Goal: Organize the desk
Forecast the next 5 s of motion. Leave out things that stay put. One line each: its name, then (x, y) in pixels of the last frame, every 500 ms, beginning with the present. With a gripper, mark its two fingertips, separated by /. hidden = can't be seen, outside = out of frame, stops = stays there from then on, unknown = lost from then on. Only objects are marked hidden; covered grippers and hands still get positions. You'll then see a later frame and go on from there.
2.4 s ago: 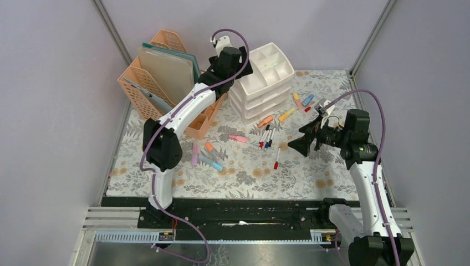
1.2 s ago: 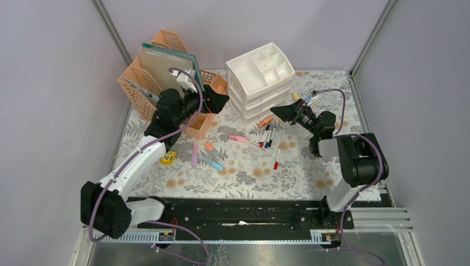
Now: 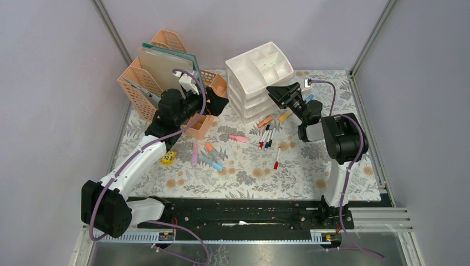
white drawer organizer: (259, 82) (258, 80) (258, 81) (260, 84) (260, 85) (260, 85) (261, 85) (264, 80) (268, 76) stops
translucent plastic drawer: (260, 81) (259, 79) (258, 80) (261, 84) (261, 84) (261, 84) (262, 84) (266, 81) stops
robot's left gripper: (211, 95)/(228, 99) (210, 96)/(227, 100) (210, 95)/(227, 99) (210, 95)/(227, 99) (216, 91)/(234, 86) (226, 89)/(241, 81) (234, 84)/(237, 82) (234, 82)/(236, 81) (238, 77)/(240, 76) (239, 75)/(241, 74) (227, 76)/(247, 71)
robot's right gripper: (267, 87)/(269, 92) (267, 85)/(267, 90) (266, 86)/(267, 91) (268, 89)/(269, 94) (270, 91)/(271, 96) (271, 91)/(271, 96) (270, 92)/(270, 97) (273, 92)/(273, 95) (277, 95)/(277, 99) (278, 101)/(278, 104) (282, 88)/(292, 80)

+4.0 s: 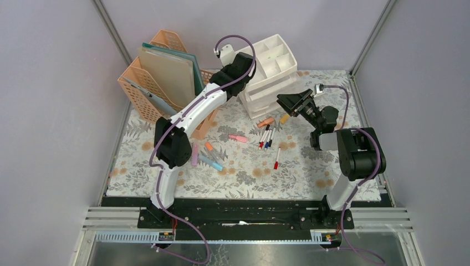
robot's left gripper: (238, 77)/(240, 76) (238, 75)/(242, 73) (226, 75)/(247, 69) (207, 80)/(226, 80) (199, 104)/(219, 109) (197, 106)/(217, 112) (197, 107)/(217, 113) (201, 108)/(219, 111) (216, 153)/(231, 153) (206, 165)/(225, 159) (198, 166)/(211, 156)
robot's right gripper: (278, 95)/(278, 99) (278, 101)/(279, 104) (283, 86)/(292, 78) (278, 90)/(278, 90) (276, 89)/(276, 89) (275, 95)/(276, 94) (275, 97)/(277, 94) (273, 110)/(281, 97) (281, 144)/(292, 129) stops

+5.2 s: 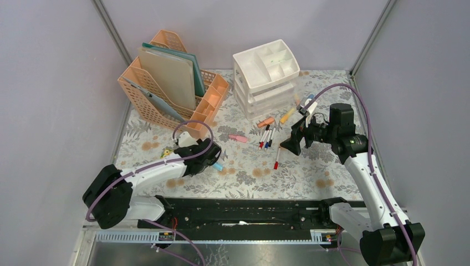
light blue highlighter: (211, 162) (212, 164) (212, 166) (212, 165) (223, 154) (248, 140) (265, 133) (269, 132) (270, 132) hidden hidden
robot's left gripper: (198, 164)/(209, 156) (204, 165)/(210, 161) (208, 165)/(211, 163) (207, 162)/(210, 161) (222, 151)/(225, 151) (249, 132)/(251, 132) (268, 129)/(269, 129) (272, 129)/(273, 129) (255, 123)/(268, 127) (207, 121)/(225, 123) (192, 130)/(213, 134)
robot's right gripper: (281, 144)/(291, 128) (280, 144)/(291, 128) (280, 144)/(291, 128) (280, 144)/(290, 129) (275, 149)/(282, 134) (267, 150)/(271, 140) (265, 143)/(270, 135) (266, 141)/(267, 139) (267, 140)/(269, 138) (278, 134)/(280, 130) (289, 106)/(290, 101)

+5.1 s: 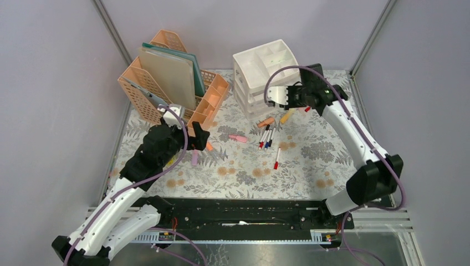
robot's left gripper: (188, 128)/(208, 132) (184, 127)/(205, 130) (182, 127)/(203, 130) (182, 127)/(203, 129) (184, 128)/(205, 131) (191, 132)/(210, 133) (189, 148)/(206, 142) (189, 156)/(199, 153) (191, 157)/(197, 156) (195, 158)/(199, 157) (223, 163)/(226, 164)
robot's right gripper: (290, 99)/(290, 94) (285, 83)/(284, 79) (283, 87)/(281, 82) (282, 91)/(280, 76) (273, 123)/(280, 100) (275, 148)/(285, 129) (276, 148)/(286, 129) (276, 147)/(286, 128) (276, 147)/(286, 128) (275, 148)/(285, 129) (269, 160)/(274, 142)

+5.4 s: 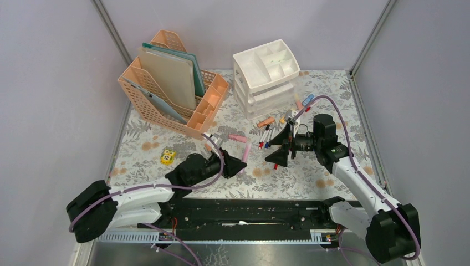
lilac-pink highlighter: (245, 157) (258, 146) (263, 143) (263, 142) (275, 137) (286, 131) hidden hidden hidden hidden (270, 92)
robot's left gripper: (244, 161)/(246, 163) (256, 154)/(260, 155) (262, 152)/(266, 154) (265, 151)/(269, 153) (249, 151)/(266, 162) (224, 150)/(240, 157) (213, 157)/(229, 161) (210, 158)/(226, 161) stops
robot's right gripper: (265, 158)/(269, 143) (262, 150)/(267, 140) (262, 145)/(266, 141) (262, 145)/(263, 144) (263, 150)/(264, 148) (275, 138)/(276, 135) (282, 98)/(282, 94) (277, 82)/(277, 78) (277, 89)/(277, 82) (276, 98)/(277, 82) (273, 139)/(278, 117)

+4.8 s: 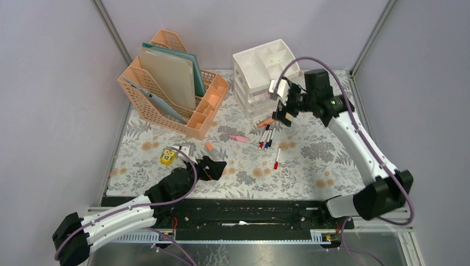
grey highlighter with orange cap: (212, 152) (212, 152) hidden hidden hidden hidden hidden (239, 152) (252, 142) (261, 136) (265, 136)
robot's left gripper: (209, 160)/(225, 161) (207, 158)/(224, 156) (205, 155)/(223, 150) (207, 155)/(220, 152) (207, 154)/(219, 151) (213, 151)/(216, 150) (218, 156)/(221, 155) (237, 154)/(240, 154) (252, 143)/(254, 144) (260, 135)/(263, 136) (265, 136)/(269, 136)
robot's right gripper: (272, 118)/(278, 96) (278, 155)/(284, 134) (278, 154)/(286, 134) (278, 154)/(286, 134) (278, 155)/(285, 134) (278, 155)/(285, 135) (274, 159)/(278, 139) (269, 162)/(271, 145) (266, 161)/(268, 146) (263, 157)/(267, 144) (263, 150)/(267, 142)

